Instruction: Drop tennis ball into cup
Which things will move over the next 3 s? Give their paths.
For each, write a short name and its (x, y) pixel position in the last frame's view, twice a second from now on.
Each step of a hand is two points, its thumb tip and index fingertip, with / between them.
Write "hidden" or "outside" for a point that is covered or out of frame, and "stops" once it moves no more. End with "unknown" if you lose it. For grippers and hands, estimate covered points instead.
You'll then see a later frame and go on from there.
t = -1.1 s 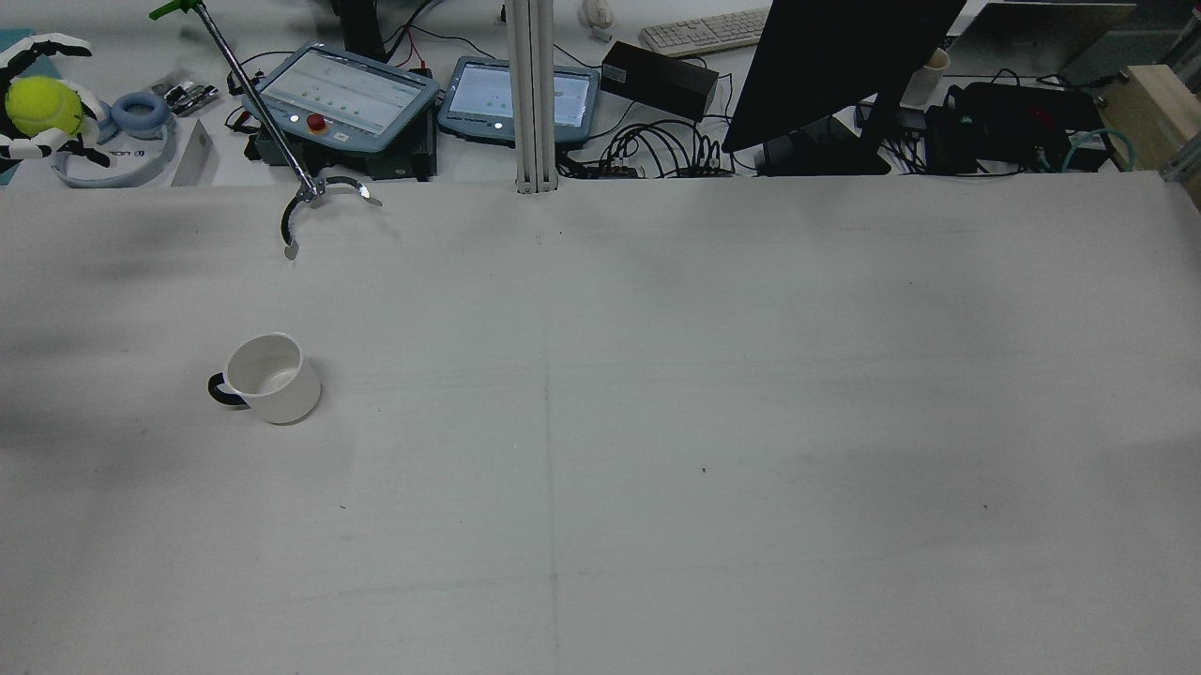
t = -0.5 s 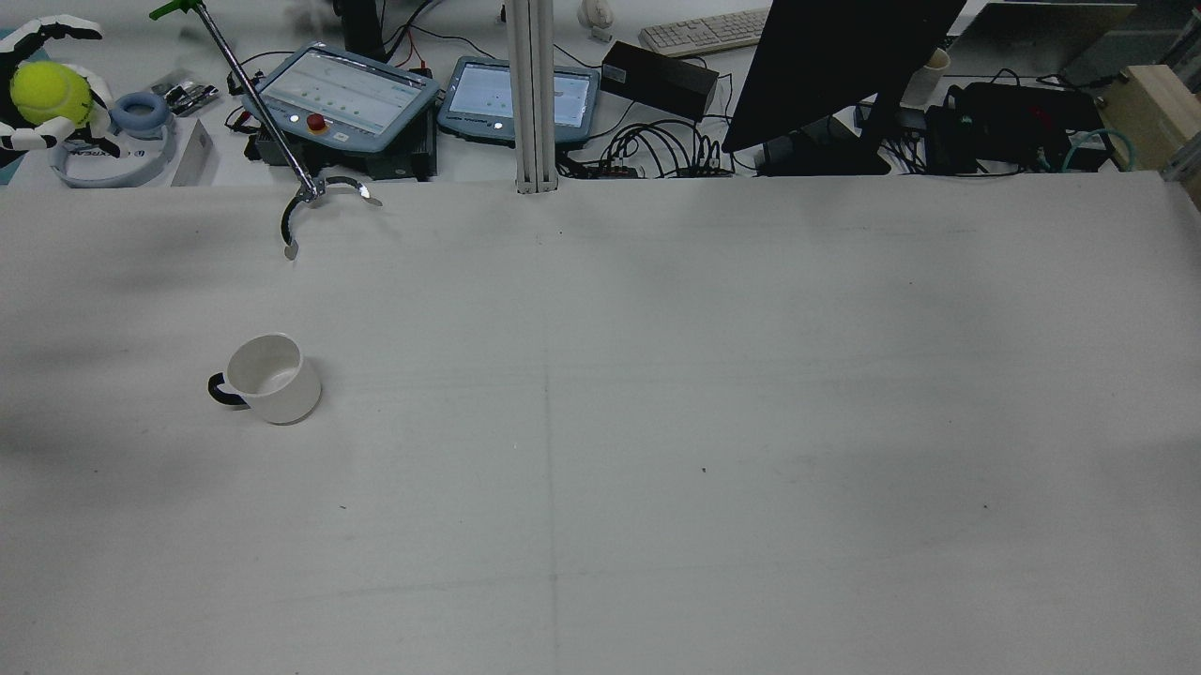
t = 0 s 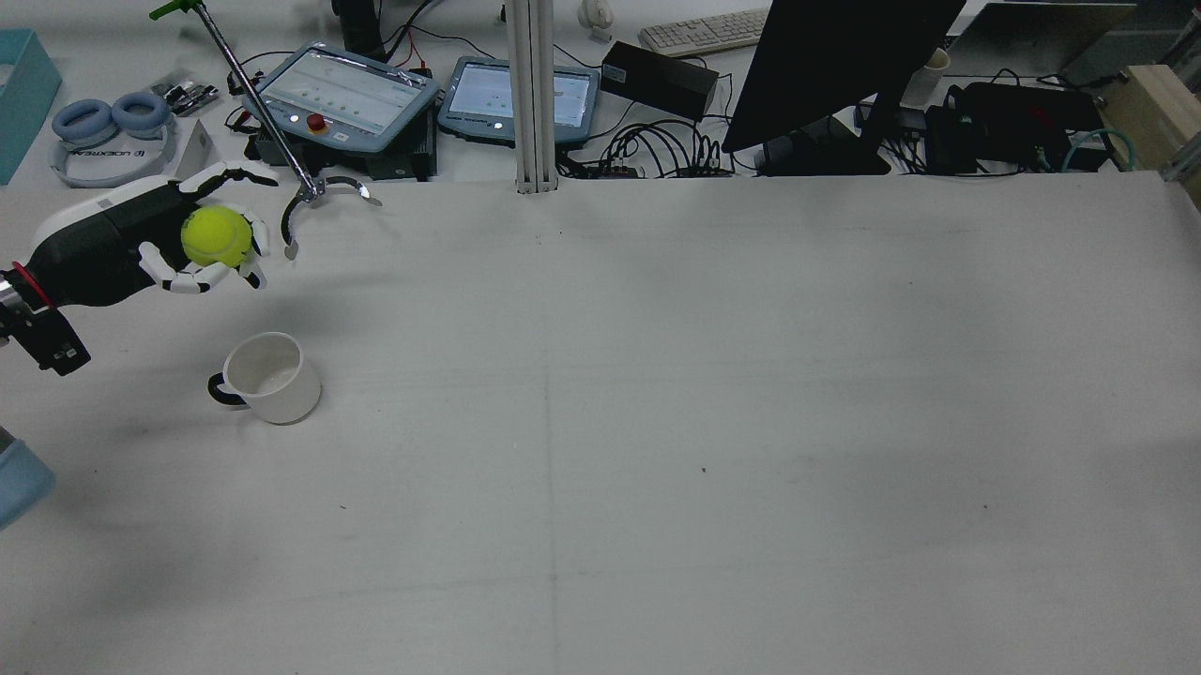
yellow tennis ball: (216, 238) (252, 276) (235, 289) (222, 299) (255, 373) (261, 376) (266, 380)
black and white robot hand: (225, 268)/(257, 285) (260, 305)/(288, 319) (241, 321)/(272, 331) (229, 328)/(265, 337) (242, 315)/(274, 332) (142, 255)/(188, 268) (41, 195)/(102, 204)

